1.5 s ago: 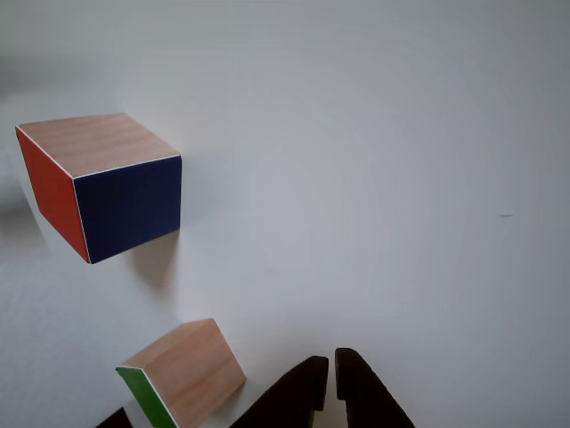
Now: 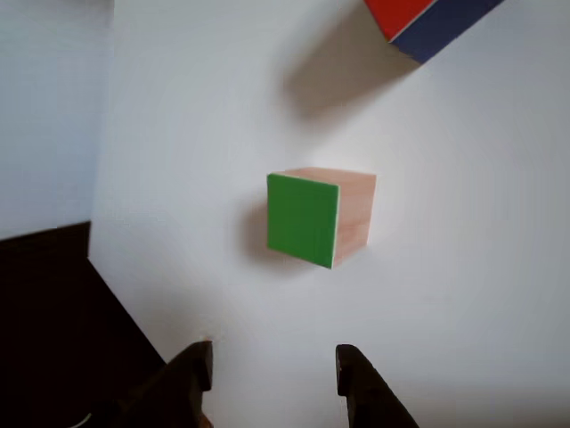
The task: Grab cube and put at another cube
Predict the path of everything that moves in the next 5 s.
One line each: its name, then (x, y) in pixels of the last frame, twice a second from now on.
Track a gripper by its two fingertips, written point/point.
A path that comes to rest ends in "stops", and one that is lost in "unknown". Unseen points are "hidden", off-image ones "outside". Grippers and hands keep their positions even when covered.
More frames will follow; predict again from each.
wooden cube with green face: (321, 215) (311, 220) (260, 292) (254, 316) (247, 340) (242, 358) stops
black gripper: (208, 342)/(340, 346) (125, 351)/(341, 344) (103, 356)/(341, 344) (111, 360)/(341, 344) (118, 364)/(341, 344) (124, 367)/(341, 344) stops

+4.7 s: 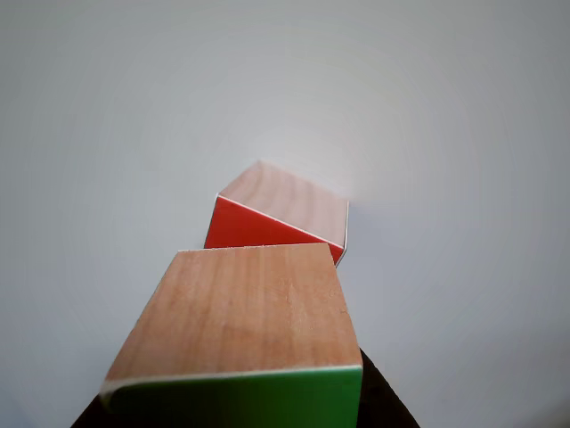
wooden cube with green face: (242, 357) (242, 357) (242, 357) (241, 357) (239, 357) (239, 328) (240, 292) (246, 230) (301, 165) (257, 152) (155, 132)
black gripper: (124, 367)/(341, 344) (124, 367)/(341, 344) (124, 367)/(341, 344) (125, 367)/(341, 344) (125, 367)/(341, 344) (116, 364)/(341, 344) (104, 359)/(341, 343) (93, 357)/(341, 342) (148, 348)/(340, 345) (286, 355)/(340, 349) (320, 357)/(339, 350)

